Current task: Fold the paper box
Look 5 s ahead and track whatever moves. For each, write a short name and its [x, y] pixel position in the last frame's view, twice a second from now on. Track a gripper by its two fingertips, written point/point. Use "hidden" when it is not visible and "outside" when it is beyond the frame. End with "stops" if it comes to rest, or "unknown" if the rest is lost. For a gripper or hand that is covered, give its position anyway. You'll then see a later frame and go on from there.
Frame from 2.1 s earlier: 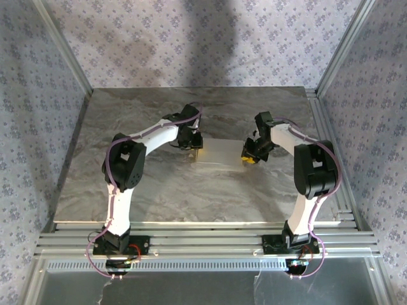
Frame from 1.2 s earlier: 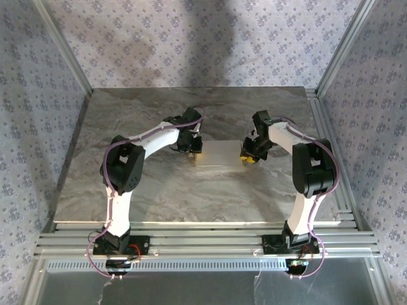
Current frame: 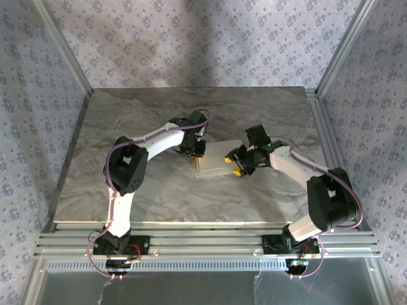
robot's left gripper: [198, 156]/[199, 156] [199, 157]/[200, 157] [199, 157]/[200, 157] [197, 156]/[203, 156] [194, 159]/[200, 158] [193, 168]/[199, 165] [189, 160]/[198, 149] [194, 163]/[199, 148] [200, 167]/[204, 153] [201, 164]/[203, 156] [201, 165]/[203, 157]
robot's right gripper: [227, 161]/[233, 170] [224, 161]/[229, 171] [224, 162]/[227, 170] [226, 163]/[227, 165] [227, 162]/[227, 163] [227, 161]/[227, 162] [228, 160]/[228, 160] [228, 156]/[229, 156] [229, 159]/[229, 159] [231, 159]/[231, 159] [232, 157]/[236, 166]

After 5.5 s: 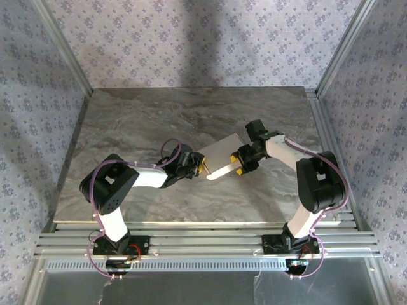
white paper box: [223, 156] [222, 155] [222, 155] [221, 155] [221, 154] [221, 154] [220, 154] [218, 151] [216, 150] stops
robot's left gripper: [202, 166]/[204, 159] [202, 165]/[204, 160] [201, 165]/[203, 161] [199, 169]/[203, 162] [202, 171]/[205, 166] [203, 169]/[206, 166] [203, 168]/[203, 168] [199, 165]/[199, 165] [197, 163]/[197, 163] [198, 163]/[198, 163] [196, 164]/[199, 159]
robot's right gripper: [233, 162]/[238, 171] [233, 165]/[236, 170] [233, 164]/[236, 169] [232, 164]/[235, 168] [231, 163]/[234, 168] [231, 163]/[234, 167] [231, 161]/[234, 167] [229, 138]/[238, 151] [226, 138]/[233, 153] [221, 144]/[229, 157] [223, 144]/[227, 151]

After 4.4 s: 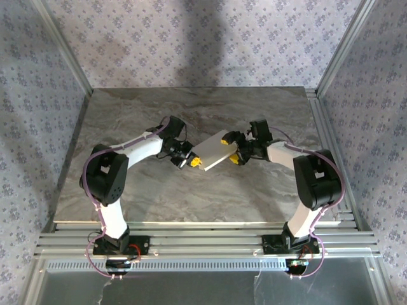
white paper box: [216, 150] [214, 149] [215, 149] [215, 149] [215, 150] [215, 151] [214, 152] [208, 153] [205, 152] stops
robot's left gripper: [198, 163]/[198, 163] [198, 163]/[198, 162] [187, 149]/[193, 136] [191, 164]/[193, 145] [198, 167]/[198, 148] [200, 161]/[200, 152] [196, 158]/[196, 152] [185, 161]/[185, 154] [182, 161]/[182, 155] stops
robot's right gripper: [222, 142]/[229, 157] [222, 145]/[226, 152] [226, 140]/[229, 146] [228, 140]/[231, 147] [227, 143]/[229, 150] [226, 144]/[229, 151] [224, 133]/[233, 146] [241, 138]/[251, 135] [233, 153]/[239, 146] [228, 148]/[233, 143] [222, 158]/[232, 139]

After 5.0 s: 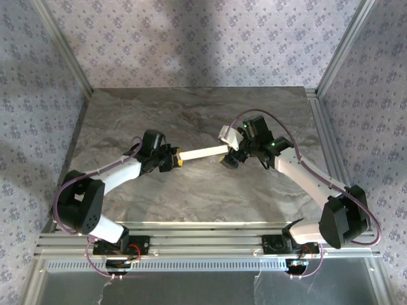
white paper box: [203, 152] [201, 154] [200, 154] [198, 159] [197, 164] [195, 162] [194, 159] stops
robot's left gripper: [181, 161]/[180, 155] [180, 164]/[180, 157] [180, 166]/[180, 160] [180, 166]/[179, 160] [179, 175]/[178, 164] [176, 174]/[175, 165] [176, 174]/[175, 166] [175, 175]/[174, 164] [177, 173]/[176, 166] stops
robot's right gripper: [222, 158]/[231, 139] [226, 149]/[232, 136] [225, 146]/[229, 141] [225, 151]/[229, 146] [224, 149]/[224, 148] [222, 152]/[222, 152] [218, 148]/[219, 148] [222, 157]/[222, 157] [216, 155]/[220, 154] [226, 142]/[240, 154] [227, 144]/[234, 162]

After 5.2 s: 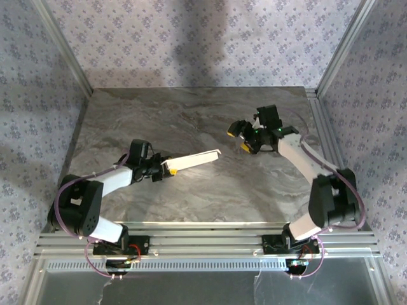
white paper box: [191, 160] [177, 159] [174, 160] [174, 159] [174, 159] [175, 157] [177, 155] [179, 154] stops
robot's left gripper: [176, 170]/[175, 164] [164, 173]/[162, 168] [162, 174]/[161, 168] [160, 172]/[161, 166] [159, 170]/[160, 159] [152, 165]/[154, 151] [128, 149]/[132, 139] [147, 132]/[153, 130] [152, 134]/[159, 135] [150, 135]/[158, 137] [153, 137]/[160, 139]
robot's right gripper: [229, 133]/[240, 145] [216, 159]/[224, 142] [198, 156]/[200, 137] [193, 163]/[193, 148] [193, 161]/[193, 152] [192, 158]/[193, 150] [195, 156]/[195, 149] [199, 153]/[199, 146] stops

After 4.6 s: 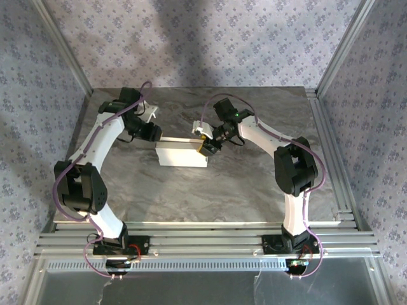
robot's left gripper: [151, 136]/[159, 138] [153, 137]/[160, 139] [155, 141]/[160, 142] [153, 136]/[159, 137] [155, 136]/[158, 137] [157, 137]/[157, 137] [158, 136]/[158, 136] [158, 137]/[158, 137] [156, 140]/[156, 140] [154, 144]/[159, 143] [154, 145]/[162, 143]

